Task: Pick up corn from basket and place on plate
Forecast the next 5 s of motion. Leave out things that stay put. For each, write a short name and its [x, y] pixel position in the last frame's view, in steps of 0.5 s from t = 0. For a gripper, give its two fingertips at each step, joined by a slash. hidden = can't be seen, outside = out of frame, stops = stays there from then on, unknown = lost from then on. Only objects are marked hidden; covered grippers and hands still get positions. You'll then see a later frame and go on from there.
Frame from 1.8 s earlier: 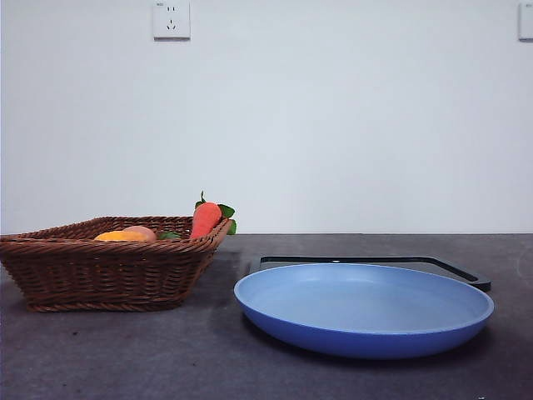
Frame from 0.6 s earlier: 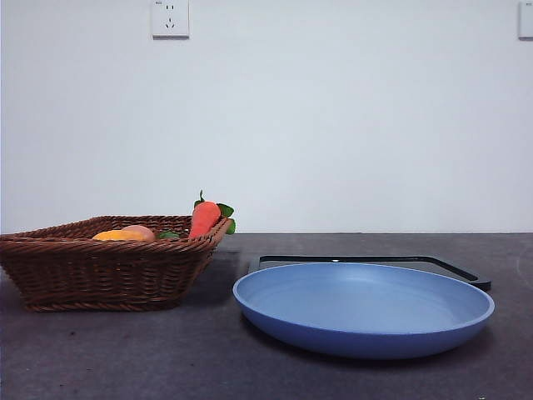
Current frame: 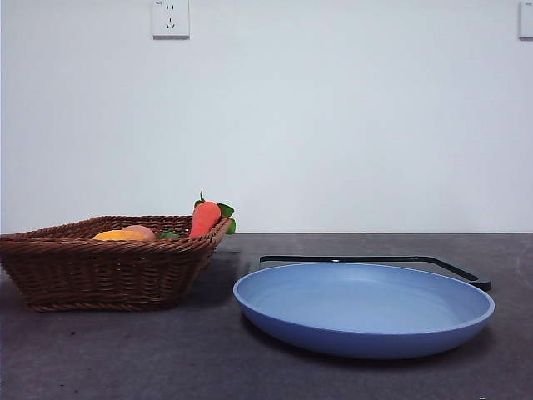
blue plate: [363, 310] [363, 310] [363, 310] [359, 312] [354, 310] [385, 196] [407, 90] [408, 59] [406, 58] [309, 104] [233, 141]
yellow corn cob: [121, 245] [121, 245] [121, 245] [121, 245] [121, 245] [121, 245] [121, 245] [122, 245] [117, 191] [147, 90] [202, 93]
left gripper: outside outside outside outside outside [43, 119]/[112, 94] [66, 188]/[135, 176] [89, 254]/[142, 254] [87, 205]/[130, 208] [124, 116]/[166, 105] [168, 115]/[219, 109]
right gripper: outside outside [451, 208]/[494, 220] [433, 285]/[460, 286] [431, 296]/[443, 290] [457, 165]/[470, 158] [479, 50]/[491, 44] [483, 18]/[495, 14] [481, 17]/[492, 13] [391, 81]/[406, 75] [322, 128]/[339, 122]

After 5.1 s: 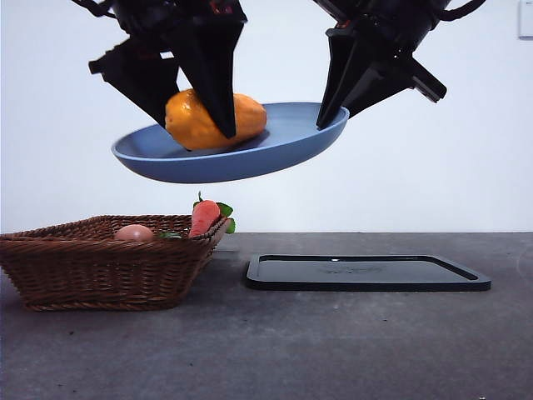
blue plate: [231, 143] [228, 142] [225, 130] [307, 159] [338, 240] [339, 257] stops
yellow corn cob: [216, 120] [213, 125] [229, 101] [308, 139] [333, 231] [333, 249] stops
left gripper: [175, 136]/[231, 138] [168, 134]/[242, 142] [110, 23]/[175, 46] outside outside outside outside outside outside outside outside
right gripper: [320, 128]/[337, 123] [320, 128]/[338, 123] [333, 119]/[348, 122] [392, 148]/[405, 151] [406, 235]/[418, 238] [402, 242]/[428, 256] [420, 114]/[455, 140] outside outside outside outside

